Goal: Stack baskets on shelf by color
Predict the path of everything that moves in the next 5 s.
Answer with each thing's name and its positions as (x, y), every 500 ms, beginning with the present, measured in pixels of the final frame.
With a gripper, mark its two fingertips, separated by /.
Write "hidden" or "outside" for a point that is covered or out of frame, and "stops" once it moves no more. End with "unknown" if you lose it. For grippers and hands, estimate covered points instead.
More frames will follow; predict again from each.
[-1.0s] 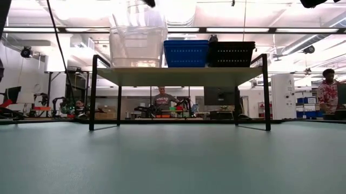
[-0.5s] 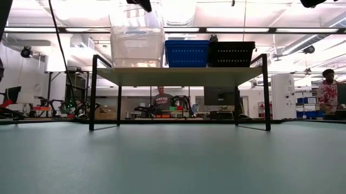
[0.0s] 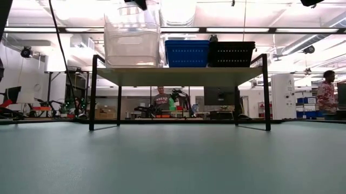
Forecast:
robot's left gripper: (148, 11)/(148, 11) (149, 11)/(148, 4) outside (125, 23)/(125, 23) (121, 34)/(121, 34) (135, 23)/(135, 23) outside (122, 3)/(122, 3) (91, 11)/(91, 11) (86, 26)/(86, 26) (90, 39)/(90, 39)
robot's right gripper: outside outside outside outside outside outside outside (234, 18)/(234, 18) (255, 10)/(255, 10) (277, 13)/(277, 13) (281, 57)/(281, 57)

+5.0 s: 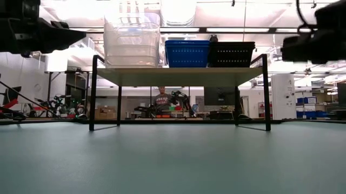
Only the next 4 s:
robot's left gripper: (90, 39)/(90, 39) (91, 47)/(91, 47) (92, 52)/(92, 52) stops
robot's right gripper: (281, 57)/(281, 57) (287, 83)/(287, 83) stops

